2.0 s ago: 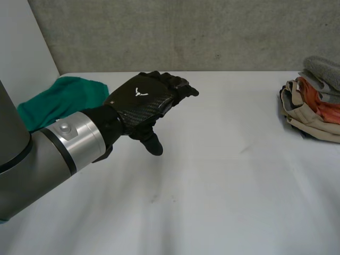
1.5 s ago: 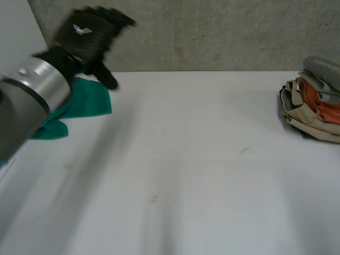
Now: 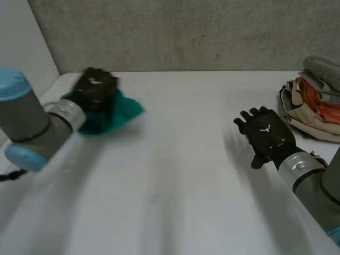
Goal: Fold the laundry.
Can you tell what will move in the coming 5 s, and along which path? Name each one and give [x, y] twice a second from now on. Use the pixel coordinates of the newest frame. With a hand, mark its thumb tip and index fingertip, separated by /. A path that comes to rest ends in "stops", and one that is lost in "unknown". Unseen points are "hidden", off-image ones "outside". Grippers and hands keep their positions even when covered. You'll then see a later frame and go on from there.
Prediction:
green towel: [104, 112] [128, 138] [153, 165] [170, 178] [171, 177] [166, 174] [162, 172] [160, 172] [162, 101] [166, 96] [168, 138]
left robot hand: [108, 116]/[118, 82] [105, 133]/[115, 96] [101, 151]/[113, 111] [113, 183]/[123, 141] [148, 207]/[157, 173] [146, 183]/[155, 156] [135, 159]/[143, 136] [128, 165]/[137, 143] [112, 87]/[122, 67] [117, 100]/[130, 71] [124, 169]/[140, 132]
right robot hand: [254, 166]/[235, 121] [234, 167]/[217, 129] [214, 168]/[198, 138] [208, 141]/[194, 117] [213, 131]/[199, 108] [230, 148]/[216, 114] [224, 166]/[214, 130] [238, 153]/[227, 128] [253, 75]/[243, 53] [248, 97]/[237, 74] [247, 162]/[233, 139]

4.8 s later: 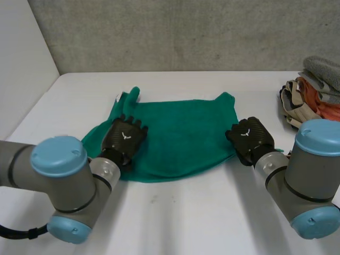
green towel: [167, 138] [168, 138] [169, 137] [170, 137] [171, 140] [175, 125] [175, 88] [170, 115] [173, 164] [184, 155] [184, 155]
left robot hand: [129, 169]/[146, 129] [116, 169]/[131, 137] [104, 169]/[117, 144] [99, 165]/[110, 147] [82, 164]/[95, 147] [61, 132]/[75, 110] [76, 80]/[84, 63] [68, 140]/[79, 124] [69, 183]/[82, 165] [94, 130]/[103, 112] [91, 142]/[104, 113]
right robot hand: [244, 163]/[230, 139] [251, 161]/[238, 138] [257, 160]/[245, 138] [262, 159]/[250, 137] [277, 158]/[260, 136] [292, 120]/[273, 97] [275, 74]/[266, 53] [282, 135]/[267, 113] [296, 182]/[277, 161] [268, 142]/[258, 121] [280, 172]/[267, 130]

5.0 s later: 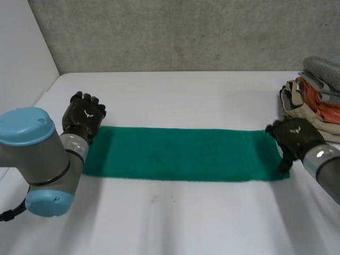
green towel: [184, 155] [206, 157] [176, 151] [167, 158] [167, 160] [168, 160] [170, 159] [158, 164] [155, 165] [155, 165] [154, 162]
left robot hand: [91, 142]/[104, 113] [88, 142]/[102, 111] [65, 135]/[76, 90] [109, 144]/[126, 95] [118, 151]/[137, 103] [100, 152]/[117, 103] [103, 145]/[119, 95] [135, 137]/[148, 87] [133, 174]/[146, 129] [143, 133]/[171, 81] [148, 141]/[187, 85]
right robot hand: [280, 172]/[267, 130] [330, 158]/[320, 133] [188, 157]/[165, 132] [202, 176]/[184, 136] [234, 178]/[220, 149] [208, 185]/[194, 153] [194, 157]/[178, 127] [184, 152]/[172, 105] [179, 175]/[168, 134] [180, 170]/[159, 123] [167, 193]/[144, 154]

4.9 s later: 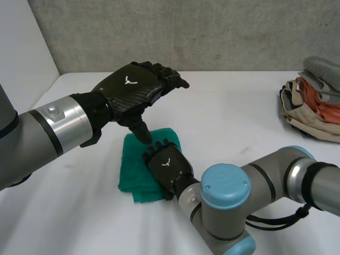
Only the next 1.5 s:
green towel: [155, 165] [149, 151] [201, 103] [303, 45]
left robot hand: [148, 141]/[188, 86] [146, 139]/[186, 83] [139, 132]/[177, 75] [136, 128]/[174, 69]
right robot hand: [168, 198]/[145, 156] [161, 175]/[142, 146] [216, 106]/[198, 78] outside

